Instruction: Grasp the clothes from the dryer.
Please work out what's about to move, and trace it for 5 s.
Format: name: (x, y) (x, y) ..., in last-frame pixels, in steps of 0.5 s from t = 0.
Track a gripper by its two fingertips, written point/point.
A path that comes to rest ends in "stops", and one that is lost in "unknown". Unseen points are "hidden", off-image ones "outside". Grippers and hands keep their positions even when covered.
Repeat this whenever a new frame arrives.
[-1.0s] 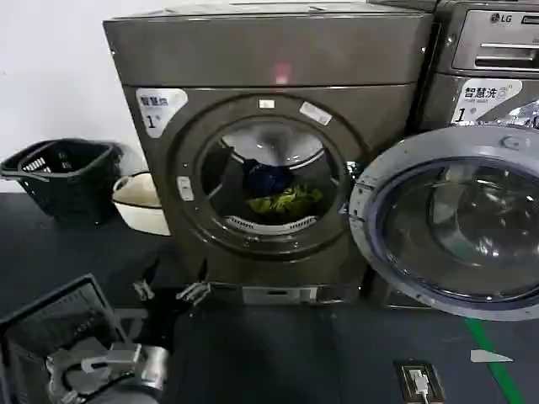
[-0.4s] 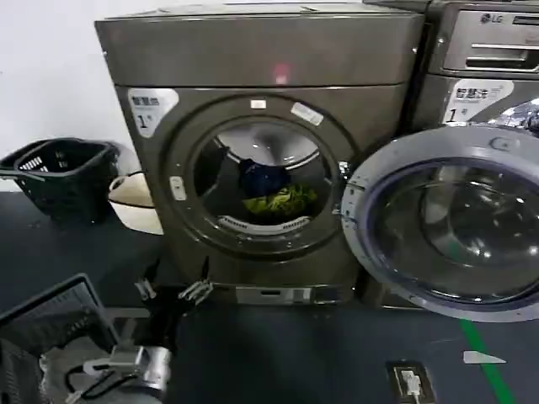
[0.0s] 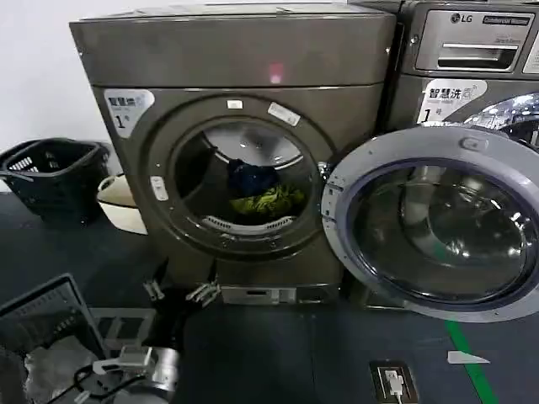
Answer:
yellow-green garment: (268, 202) (251, 200) (250, 202) (255, 210) (254, 221) (254, 235) (252, 246) (250, 258) (247, 265) stops
black two-finger gripper: (168, 258)/(215, 258) (168, 257)/(216, 259) (167, 253)/(214, 256) (168, 252)/(215, 253) (173, 249)/(218, 255) (171, 253)/(216, 258) (176, 250)/(218, 254) (180, 246)/(220, 250) (196, 237)/(231, 243) (220, 240)/(247, 250) (221, 255)/(242, 265)

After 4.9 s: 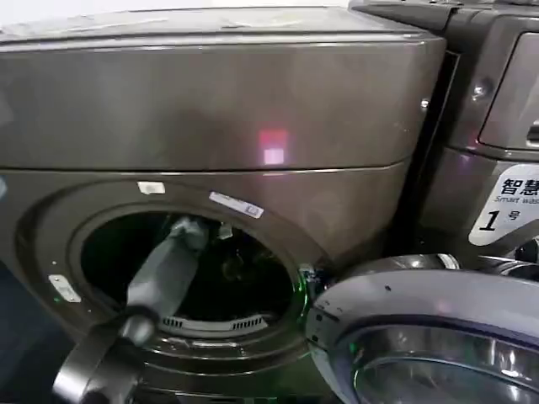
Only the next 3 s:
yellow-green garment: (247, 265) (245, 267) (246, 265) (244, 258) (242, 250) stops
black two-finger gripper: (220, 254)/(242, 265) (227, 258)/(244, 265) (236, 254)/(243, 257) (233, 243)/(240, 245) (229, 231)/(236, 232) (225, 232)/(232, 234) (222, 234)/(229, 236)

